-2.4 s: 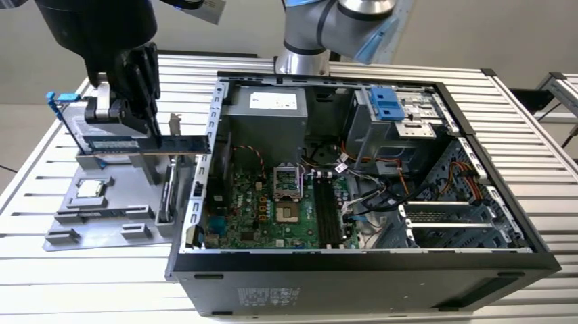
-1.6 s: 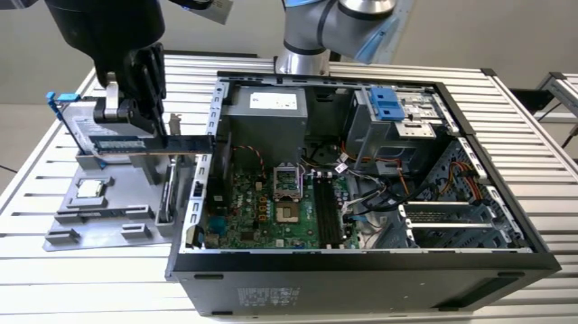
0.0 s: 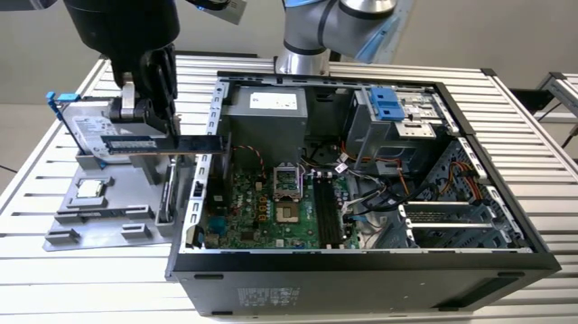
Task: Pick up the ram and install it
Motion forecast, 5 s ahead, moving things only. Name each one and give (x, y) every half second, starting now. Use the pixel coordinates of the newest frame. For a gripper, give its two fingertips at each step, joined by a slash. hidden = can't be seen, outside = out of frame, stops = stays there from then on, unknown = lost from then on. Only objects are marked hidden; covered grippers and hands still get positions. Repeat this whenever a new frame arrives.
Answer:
RAM stick: (163, 144) (167, 144) (170, 144) (172, 144) (176, 144) (181, 144) (185, 144) (189, 144) (193, 144) (197, 144) (202, 144)
gripper: (172, 143)/(172, 143) (175, 143)/(175, 143) (178, 143)/(178, 143) (181, 143)/(181, 143) (184, 144)/(184, 144) (188, 144)/(188, 144) (192, 144)/(192, 144) (196, 144)/(196, 144) (201, 144)/(201, 144) (206, 144)/(206, 144) (210, 144)/(210, 144)

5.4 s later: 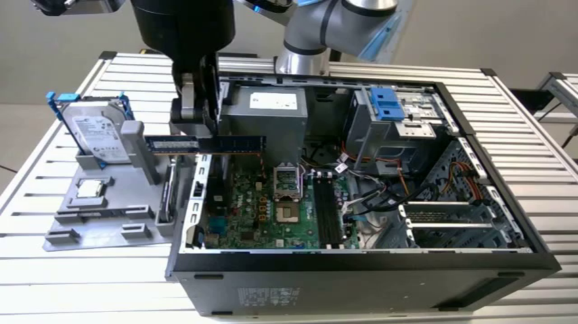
RAM stick: (205, 144) (209, 144) (212, 144) (216, 144) (221, 144) (225, 144) (229, 144) (234, 144) (239, 144) (243, 144) (247, 144)
gripper: (212, 144)/(212, 144) (216, 144)/(216, 144) (218, 144)/(218, 144) (222, 144)/(222, 144) (227, 144)/(227, 144) (232, 144)/(232, 144) (236, 144)/(236, 144) (241, 144)/(241, 144) (245, 143)/(245, 143) (249, 143)/(249, 143) (253, 143)/(253, 143)

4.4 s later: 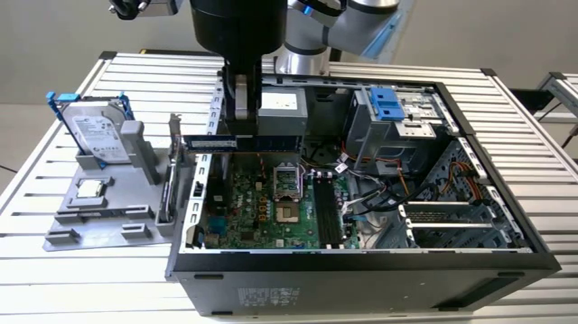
RAM stick: (243, 144) (246, 144) (250, 144) (255, 144) (258, 144) (262, 144) (266, 144) (271, 144) (276, 144) (282, 144) (290, 144)
gripper: (248, 143)/(248, 143) (253, 143)/(253, 143) (257, 143)/(257, 143) (261, 143)/(261, 143) (266, 143)/(266, 143) (269, 143)/(269, 143) (272, 143)/(272, 143) (276, 143)/(276, 143) (280, 143)/(280, 143) (287, 143)/(287, 143) (296, 143)/(296, 143)

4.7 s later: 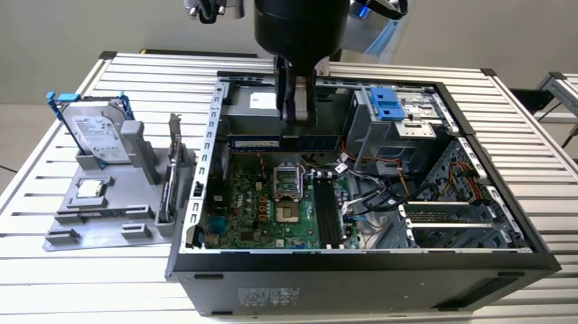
RAM stick: (284, 144) (294, 144) (302, 144) (309, 144) (314, 144) (320, 144) (327, 144) (335, 144) (340, 144) (345, 145) (349, 145)
gripper: (290, 143)/(290, 143) (299, 144)/(299, 144) (307, 144)/(307, 144) (313, 144)/(313, 144) (319, 144)/(319, 144) (324, 144)/(324, 144) (332, 144)/(332, 144) (340, 144)/(340, 144) (345, 144)/(345, 144) (349, 144)/(349, 144) (354, 144)/(354, 144)

